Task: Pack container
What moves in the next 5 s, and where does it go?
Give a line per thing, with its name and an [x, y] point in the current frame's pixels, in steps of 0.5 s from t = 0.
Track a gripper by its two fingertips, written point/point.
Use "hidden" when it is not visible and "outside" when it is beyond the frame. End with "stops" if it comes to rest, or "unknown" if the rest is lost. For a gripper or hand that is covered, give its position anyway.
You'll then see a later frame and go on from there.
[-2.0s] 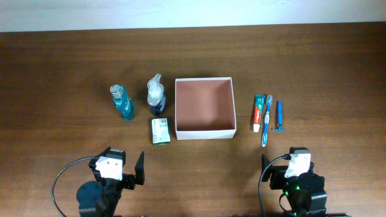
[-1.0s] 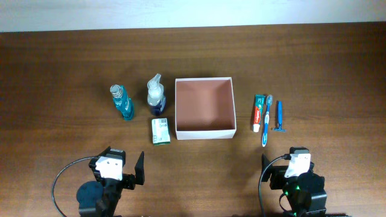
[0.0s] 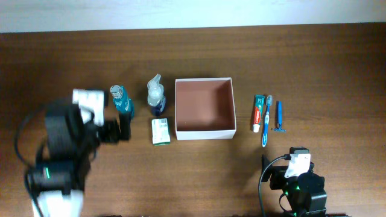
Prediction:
teal mouthwash bottle: [123, 104] [123, 104] [122, 104] [119, 105] [115, 92] hidden [217, 101] [220, 97] stops
left gripper: [88, 113]/[125, 115] [95, 82]/[124, 82] [109, 92]/[124, 94] [109, 92]/[120, 94] [121, 78]/[130, 79] [188, 80]/[199, 84] [214, 89]/[223, 94] [218, 87]/[226, 91] [208, 89]/[229, 98] [153, 70]/[182, 79] [151, 78]/[172, 83]

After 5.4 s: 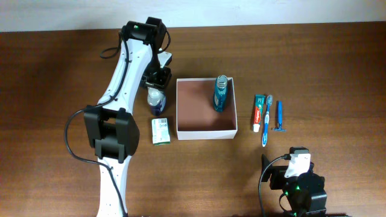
clear soap pump bottle: [156, 97] [159, 93] [161, 90] [177, 90] [191, 92] [198, 93] stops
green and white soap box: [160, 131] [160, 131] [160, 131] [160, 131] [160, 131] [160, 131] [160, 131] [160, 132] [158, 133] [173, 118] [200, 92]
left gripper: [149, 84]/[163, 86] [152, 80]/[164, 82] [154, 76]/[164, 78] [173, 76]/[183, 79] [187, 80]/[197, 83] [184, 90]/[198, 93] [157, 107]/[179, 110] [144, 126]/[169, 124] [147, 133]/[166, 128] [169, 114]/[176, 119] [203, 83]/[195, 104]

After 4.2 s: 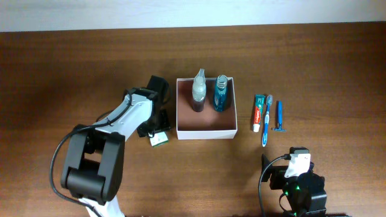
clear soap pump bottle: [198, 93] [198, 93] [198, 93] [198, 93] [196, 93] [191, 95] stops
green and white soap box: [157, 133] [184, 107] [204, 98] [211, 109] [210, 113] hidden [210, 121] stops
left gripper: [148, 133]/[165, 128] [182, 102]/[184, 113] [207, 90]/[199, 110] [212, 102]/[206, 120] [211, 106]/[206, 124] [210, 107]/[207, 127] [176, 86]/[169, 119] [93, 101]/[126, 100] stops
right gripper: [263, 154]/[293, 148] [263, 154]/[293, 148] [263, 154]/[293, 148] [263, 154]/[293, 148] [263, 154]/[293, 148] [263, 154]/[293, 148] [263, 154]/[293, 148] [261, 154]/[291, 148] [255, 151]/[286, 148] [261, 135]/[293, 138] [257, 104]/[284, 109]

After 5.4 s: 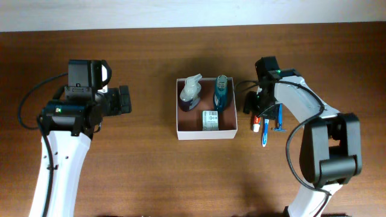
toothpaste tube: [258, 112] [256, 112] [264, 109] [229, 108] [206, 110] [199, 122] stops
blue toothbrush: [267, 121] [267, 121] [267, 121] [267, 121] [267, 121] [267, 121] [267, 121] [267, 121] [265, 113] [253, 108] [211, 118]
right gripper: [247, 107]/[268, 110] [252, 110]/[260, 112] [259, 108]/[268, 109] [228, 113]/[235, 109] [211, 115]/[217, 104] [212, 116]/[224, 100] [264, 104]/[293, 111] [261, 115]/[274, 117] [260, 109]/[270, 111] [250, 108]/[256, 108] [211, 122]/[215, 116]

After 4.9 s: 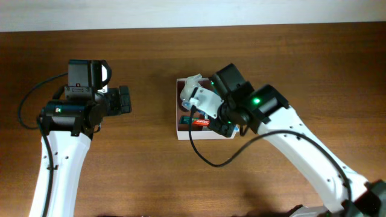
blue toothbrush: [211, 117] [209, 124] stops
blue razor: hidden [279, 118] [279, 118] [279, 118] [267, 112] [251, 106] [213, 113] [198, 126] stops
right gripper: [212, 121]/[215, 115] [208, 127]/[213, 118] [260, 96]/[285, 100] [276, 107]/[290, 111] [264, 110]/[273, 111] [248, 107]/[255, 106] [213, 117]/[218, 112] [205, 127]/[215, 109] [244, 149]/[261, 117] [298, 127]/[335, 116] [286, 135]/[317, 132]

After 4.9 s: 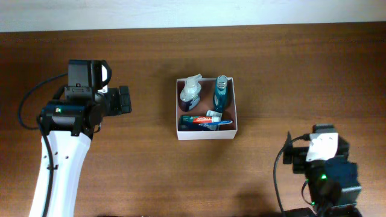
left gripper: [93, 101]/[127, 100] [93, 101]/[127, 100] [93, 101]/[127, 100] [93, 101]/[127, 100] [92, 102]/[126, 101] [94, 122]/[128, 120] [96, 142]/[129, 140] [95, 147]/[129, 143] stops
right gripper: [288, 132]/[318, 129] [278, 145]/[309, 142] [274, 148]/[305, 144] stops

